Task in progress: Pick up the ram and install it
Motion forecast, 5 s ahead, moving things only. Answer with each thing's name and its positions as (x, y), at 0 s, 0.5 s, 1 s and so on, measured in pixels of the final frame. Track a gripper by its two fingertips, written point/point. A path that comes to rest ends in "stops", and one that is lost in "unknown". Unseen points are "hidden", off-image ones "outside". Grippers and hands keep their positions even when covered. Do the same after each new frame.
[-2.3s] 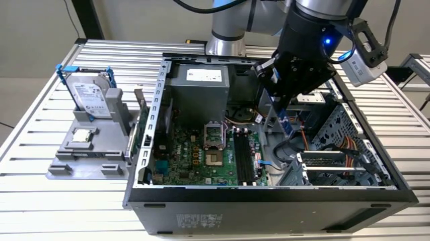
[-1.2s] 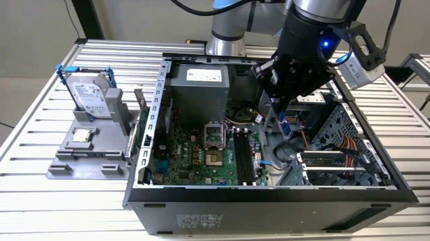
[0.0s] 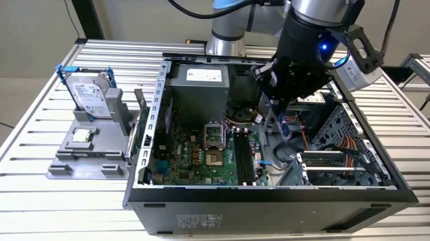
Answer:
blue RAM stick: (278, 114) (277, 115) (277, 116) (277, 116) (277, 117) (276, 119) (276, 120) (275, 121) stops
gripper: (278, 111)/(278, 111) (277, 112)/(277, 112) (277, 113)/(277, 113) (277, 114)/(277, 114) (276, 116)/(276, 116) (276, 117)/(276, 117) (275, 118)/(275, 118) (275, 119)/(275, 119) stops

